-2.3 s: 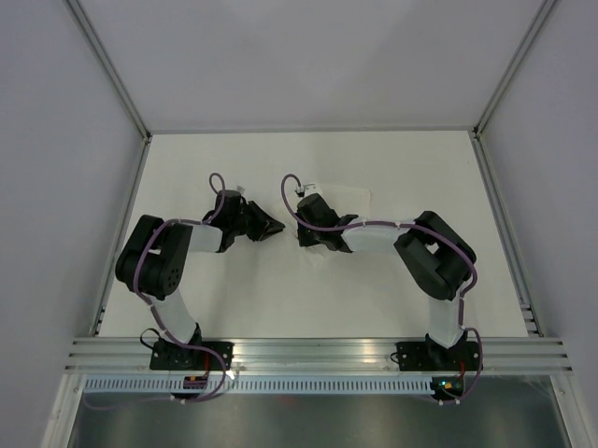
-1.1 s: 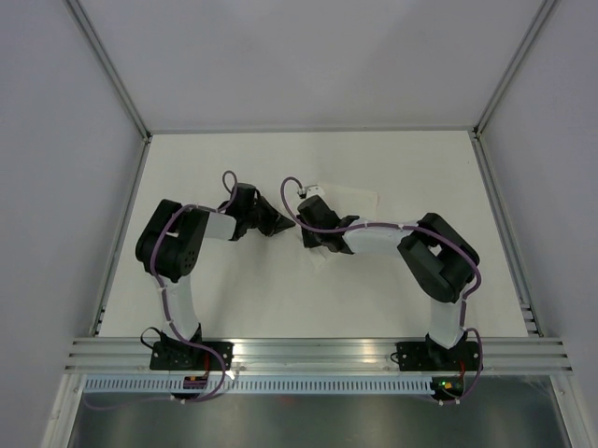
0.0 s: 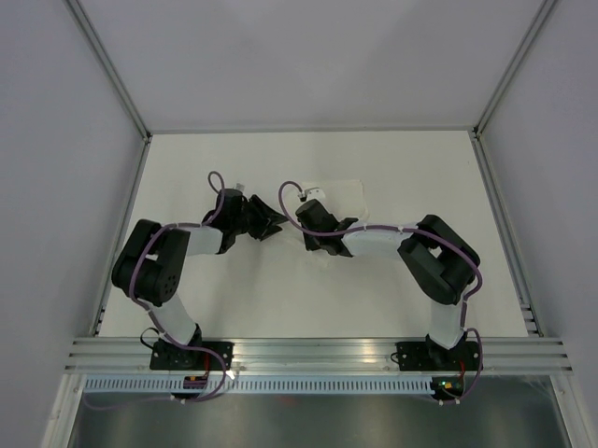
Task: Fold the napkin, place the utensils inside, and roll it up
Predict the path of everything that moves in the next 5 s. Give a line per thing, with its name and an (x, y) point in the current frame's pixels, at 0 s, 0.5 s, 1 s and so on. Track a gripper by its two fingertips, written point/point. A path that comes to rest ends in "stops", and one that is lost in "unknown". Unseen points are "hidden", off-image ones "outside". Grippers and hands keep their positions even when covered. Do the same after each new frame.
white cloth napkin: (325, 217) (322, 216) (320, 216) (321, 216) (321, 217) (319, 218) (315, 222) (311, 224) stops
robot's left gripper: (281, 226)/(287, 218) (277, 236)/(283, 228) (280, 236)/(283, 231) (281, 224)/(284, 220) (280, 215)/(283, 211) (284, 212)/(286, 208) (287, 208)/(291, 201) (264, 221)/(270, 213) (261, 241)/(268, 233) (269, 231)/(273, 226) (273, 228)/(273, 228)
robot's right gripper: (310, 240)/(310, 240) (306, 239)/(306, 239) (303, 237)/(303, 237) (302, 237)/(302, 237) (302, 237)/(302, 237) (299, 237)/(299, 237) (294, 240)/(294, 240) (290, 243)/(290, 243) stops

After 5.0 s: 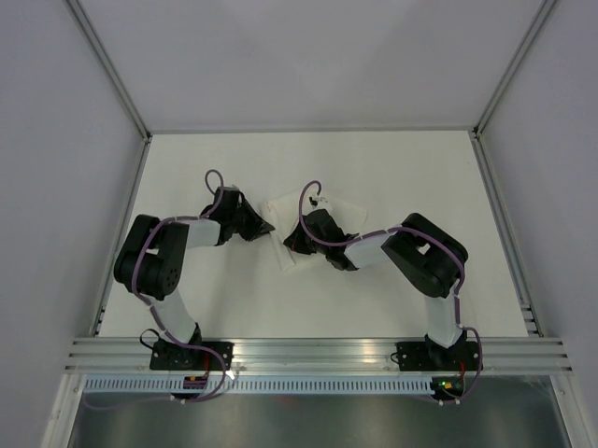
robot's left gripper: (273, 228)/(273, 228) (273, 231)/(273, 231) (261, 234)/(261, 234) (258, 238)/(258, 238) (258, 238)/(258, 238) (258, 239)/(258, 239) (257, 240)/(259, 239) (254, 222)/(269, 217) (250, 215)/(264, 205) (262, 241)/(272, 231) (268, 236)/(276, 228)
robot's right gripper: (286, 245)/(286, 245) (296, 248)/(301, 247) (296, 262)/(303, 259) (260, 268)/(272, 261) (259, 269)/(270, 261) (257, 265)/(267, 258) (266, 265)/(269, 263) (281, 264)/(284, 263) (279, 261)/(281, 261) (284, 262)/(285, 263) (286, 262)/(287, 263)

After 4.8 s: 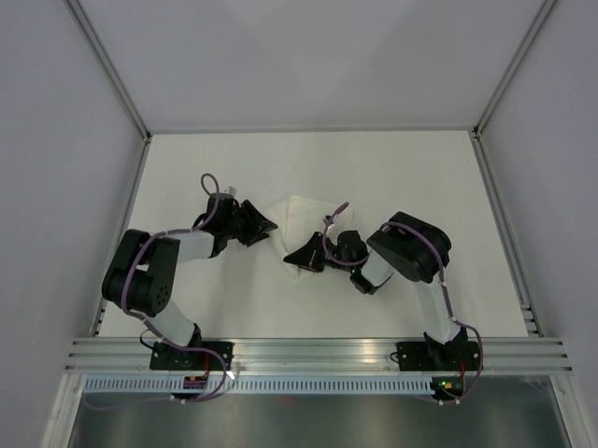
white cloth napkin: (306, 231) (306, 231) (306, 231) (309, 230) (311, 229) (307, 234) (303, 238) (300, 241) (299, 242) (302, 241) (298, 236)
robot's left gripper: (268, 234)/(276, 226) (266, 240)/(274, 232) (270, 238)/(275, 232) (276, 233)/(277, 232) (277, 232)/(278, 231) (268, 238)/(269, 238) (261, 244)/(262, 244) (260, 246)/(262, 246) (260, 246)/(262, 246) (261, 247)/(267, 246) (255, 230)/(270, 222)
robot's right gripper: (286, 262)/(287, 263) (287, 261)/(288, 262) (287, 262)/(288, 263) (288, 260)/(289, 262) (295, 245)/(307, 248) (298, 255)/(314, 250) (260, 267)/(275, 257) (266, 269)/(278, 261) (262, 271)/(272, 264) (276, 267)/(276, 267) (280, 257)/(280, 257)

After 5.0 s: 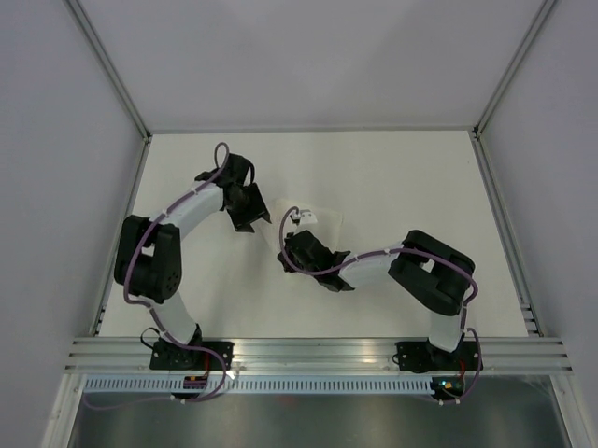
white cloth napkin: (298, 236) (291, 233) (288, 234) (289, 236) (290, 239) (290, 242) (289, 243) (288, 243) (289, 244) (284, 236) (278, 232)
robot's left gripper: (255, 230)/(270, 222) (259, 246)/(271, 236) (258, 240)/(266, 233) (263, 237)/(263, 237) (261, 238)/(261, 238) (261, 239)/(261, 239) (260, 242)/(260, 242) (260, 243)/(260, 243) (258, 242)/(268, 238) (247, 209)/(260, 199) (253, 244)/(263, 234)
robot's right gripper: (280, 257)/(280, 257) (276, 256)/(276, 256) (276, 258)/(276, 258) (275, 256)/(279, 257) (275, 258)/(290, 253) (267, 265)/(283, 256) (268, 266)/(280, 260) (262, 266)/(273, 260) (273, 264)/(273, 264) (274, 253)/(274, 253) (273, 252)/(273, 252)

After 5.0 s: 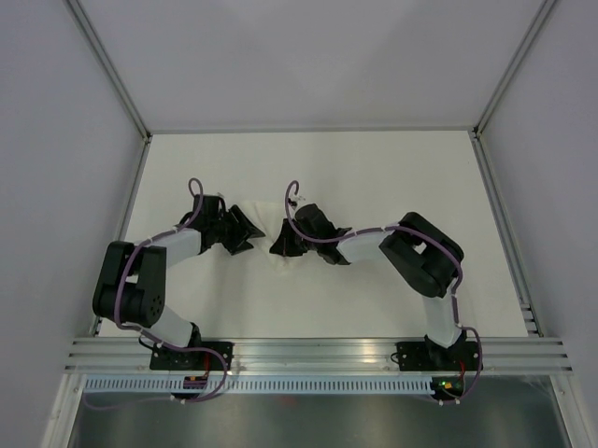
white cloth napkin: (278, 232) (277, 233) (279, 234) (283, 236) (286, 242) (288, 245) (289, 245) (289, 245) (288, 244) (285, 241) (282, 239)
robot's left gripper: (253, 244)/(263, 234) (255, 242)/(264, 232) (260, 233)/(260, 232) (265, 232)/(265, 232) (266, 238)/(266, 238) (267, 242)/(267, 242) (267, 242)/(267, 242) (268, 242)/(268, 242) (267, 245)/(274, 241) (263, 221)/(274, 213) (260, 228)/(270, 220)
robot's right gripper: (273, 252)/(273, 252) (275, 253)/(275, 253) (279, 253)/(280, 253) (286, 256)/(298, 254) (268, 255)/(282, 249) (266, 262)/(279, 255) (263, 264)/(274, 257) (270, 259)/(274, 256) (274, 260)/(277, 258) (279, 255)/(282, 254) (277, 250)/(279, 250)

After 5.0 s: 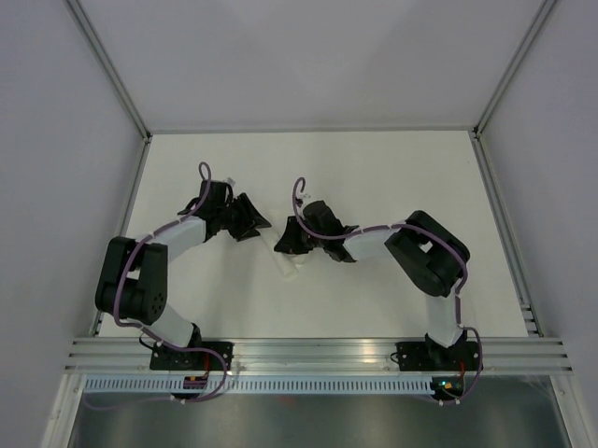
robot's left gripper: (260, 232)/(270, 224) (259, 241)/(269, 234) (265, 234)/(274, 227) (270, 231)/(270, 231) (268, 233)/(268, 233) (268, 240)/(268, 240) (268, 242)/(268, 242) (268, 242)/(268, 242) (263, 244)/(277, 238) (256, 216)/(270, 206) (266, 234)/(277, 225)
robot's right gripper: (277, 250)/(279, 250) (279, 250)/(280, 250) (282, 251)/(283, 251) (283, 248)/(287, 249) (292, 252)/(306, 248) (260, 260)/(275, 252) (267, 259)/(281, 251) (269, 258)/(275, 253) (279, 256)/(279, 256) (286, 243)/(286, 243) (280, 241)/(280, 241)

